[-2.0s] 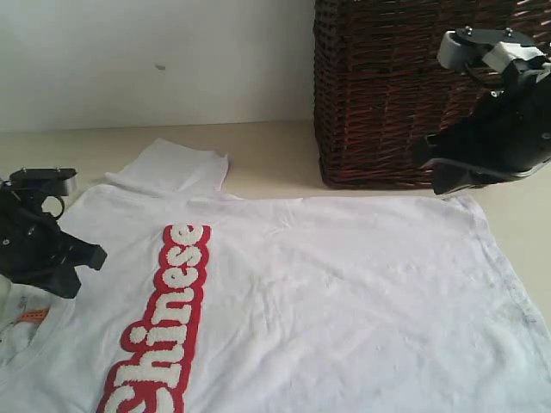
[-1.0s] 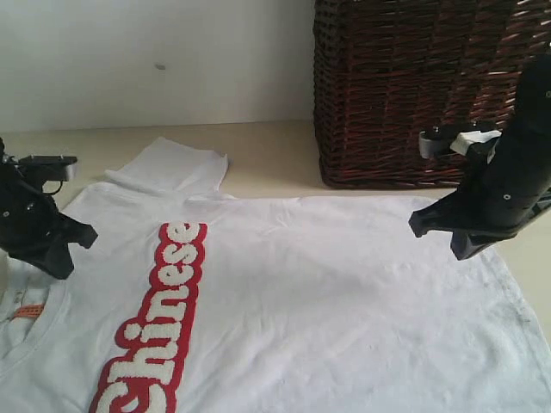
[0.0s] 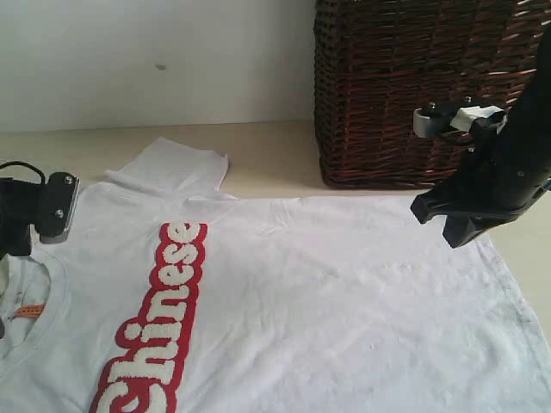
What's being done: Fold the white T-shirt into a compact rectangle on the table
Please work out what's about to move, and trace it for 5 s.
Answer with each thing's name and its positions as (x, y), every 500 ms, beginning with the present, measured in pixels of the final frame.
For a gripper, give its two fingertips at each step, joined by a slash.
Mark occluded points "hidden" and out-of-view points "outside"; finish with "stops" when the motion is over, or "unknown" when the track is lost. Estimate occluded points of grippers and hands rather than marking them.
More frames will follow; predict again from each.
robot's left gripper: (21, 256)/outside (19, 295)/outside (24, 290)/outside (21, 292)/outside stops
robot's right gripper: (446, 242)/(447, 242) (445, 242)/(446, 242) (445, 241)/(445, 241) (445, 241)/(445, 241) (445, 241)/(445, 241) (442, 241)/(444, 241) (414, 266)/(468, 239) (436, 279)/(479, 227) (535, 350)/(499, 276) (518, 335)/(487, 266) (522, 332)/(494, 264)

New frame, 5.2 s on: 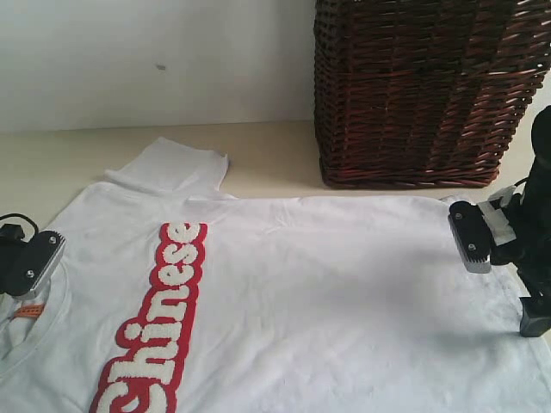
robot's left gripper: (22, 296)/outside (22, 296)/outside (22, 296)/outside (22, 296)/outside (22, 296)/outside (22, 296)/outside (22, 296)/outside (22, 296)/outside (22, 296)/outside (23, 294)/outside (4, 324)/(0, 329)
robot's right gripper: (523, 335)/(495, 267) (523, 335)/(494, 266) (522, 335)/(494, 266) (521, 334)/(493, 266) (514, 312)/(500, 279) (505, 293)/(503, 288) stops

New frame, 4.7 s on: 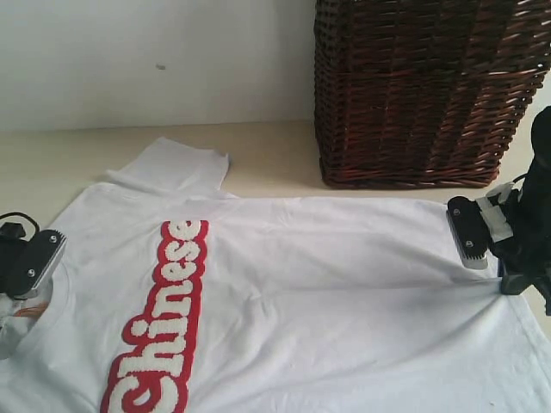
white T-shirt with red lettering: (276, 310) (272, 311) (272, 311) (272, 311) (271, 310) (235, 278) (243, 198) (243, 231) (237, 275) (225, 260) (220, 253)
robot's left gripper: (19, 300)/outside (4, 324)/(0, 329) (4, 325)/(0, 329) (23, 323)/(20, 328) (25, 328)/(22, 333) outside outside outside outside outside outside
robot's right gripper: (505, 292)/(503, 287) (504, 292)/(502, 287) (503, 292)/(501, 287) (503, 292)/(501, 287) (495, 293)/(494, 288) (523, 183)/(524, 177) outside outside (549, 191)/outside (462, 172)/(489, 146) (466, 158)/(477, 152)

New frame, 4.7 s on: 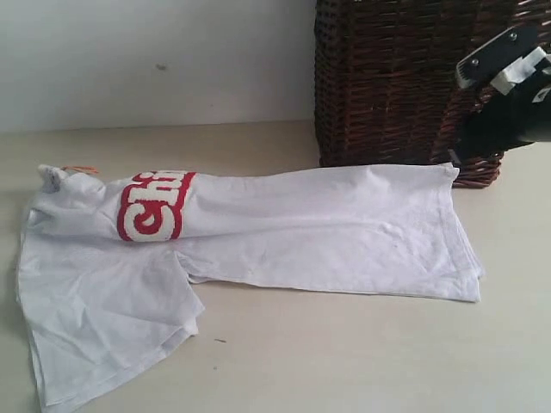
white T-shirt with red lettering: (220, 253) (220, 253) (220, 253) (240, 281) (260, 309) (280, 337) (268, 335) (255, 328) (243, 317) (239, 311) (237, 306)
robot's left gripper: outside (39, 196)/(40, 196) (76, 336)/(76, 336) (80, 400)/(80, 400) outside outside (46, 332)/(46, 333) (48, 285)/(48, 285) (12, 293)/(12, 293) outside (111, 290)/(111, 291)
robot's right gripper: (457, 133)/(498, 108) (464, 200)/(464, 200) (433, 256)/(433, 256) (443, 279)/(443, 279) (502, 316)/(502, 315) (437, 267)/(437, 267) (438, 222)/(438, 222) (432, 235)/(433, 235) (466, 237)/(466, 237) (438, 198)/(439, 198) (433, 238)/(433, 238)

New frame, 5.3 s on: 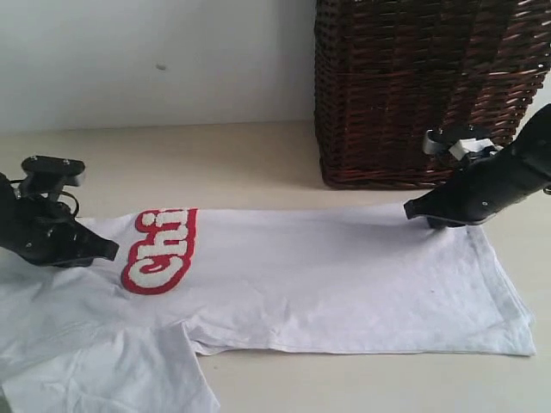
white T-shirt with red lettering: (234, 291) (241, 289) (241, 289) (241, 289) (244, 290) (255, 295) (260, 292) (263, 290) (263, 290) (255, 292) (235, 296)
robot's left gripper: (86, 262)/(87, 263) (75, 231)/(76, 231) (87, 274)/(88, 275) outside outside (110, 316)/(110, 322) (150, 233)/(154, 264) (99, 213)/(118, 238) outside outside/(17, 307) (5, 321)/(32, 315)
robot's right gripper: (435, 234)/(435, 234) (434, 213)/(434, 213) (439, 161)/(439, 161) (438, 178)/(438, 178) (434, 170)/(434, 170) (434, 167)/(434, 167) (434, 166)/(435, 166) (435, 165)/(435, 165) (428, 163)/(428, 163) (421, 159)/(421, 159) (419, 158)/(420, 158)

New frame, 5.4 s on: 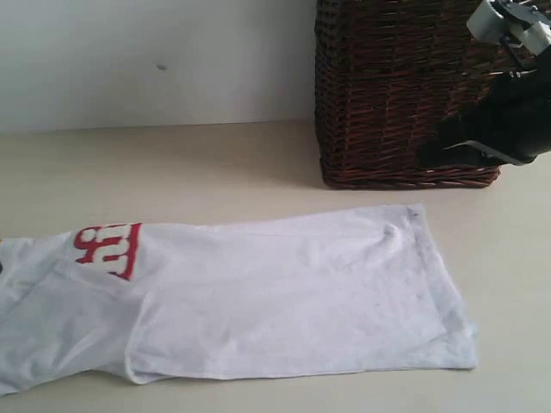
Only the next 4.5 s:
white T-shirt with red lettering: (220, 299) (208, 287) (282, 295) (310, 307) (316, 314) stops
robot's left gripper: outside (15, 165)/(19, 164) (335, 204)/(340, 205) (392, 296)/(443, 340) (337, 318)/(368, 356) (317, 321)/(341, 346) (331, 271)/(348, 288) outside outside outside
robot's right gripper: (417, 159)/(417, 159) (416, 159)/(416, 159) (480, 85)/(480, 85) (520, 50)/(520, 50) (503, 77)/(503, 77) (486, 97)/(487, 97) (495, 87)/(495, 87) outside outside outside

